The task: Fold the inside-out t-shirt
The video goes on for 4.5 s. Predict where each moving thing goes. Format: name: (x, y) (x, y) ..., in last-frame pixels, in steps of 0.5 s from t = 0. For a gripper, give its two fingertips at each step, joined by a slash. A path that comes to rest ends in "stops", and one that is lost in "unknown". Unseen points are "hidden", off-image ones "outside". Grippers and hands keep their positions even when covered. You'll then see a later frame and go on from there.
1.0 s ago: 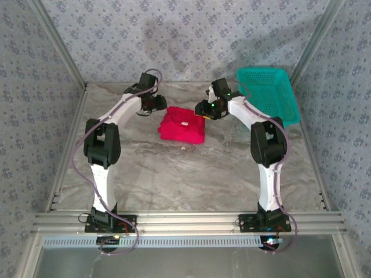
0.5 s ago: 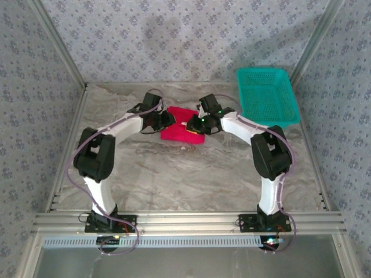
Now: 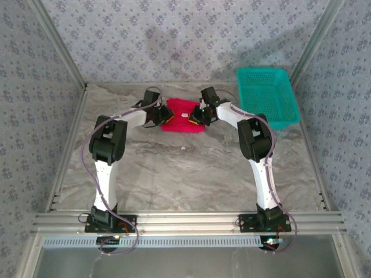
red folded t-shirt: (183, 116) (173, 111) (163, 106) (158, 103) (158, 104) (154, 104) (138, 99) stops
robot's left gripper: (170, 118)/(172, 116) (149, 110)/(159, 104) (138, 133)/(148, 128) (134, 137)/(146, 132) (160, 100)/(171, 96) (162, 98)/(171, 94) (143, 94)/(159, 88) (120, 123)/(141, 124) (107, 134)/(127, 134) (103, 135)/(123, 133)
robot's right gripper: (191, 121)/(193, 122) (181, 116)/(189, 118) (172, 104)/(179, 108) (151, 98)/(162, 104) (188, 92)/(202, 99) (205, 125)/(221, 129) (240, 123)/(262, 128) (257, 141)/(278, 145) (250, 134)/(270, 136) (250, 132)/(270, 134)

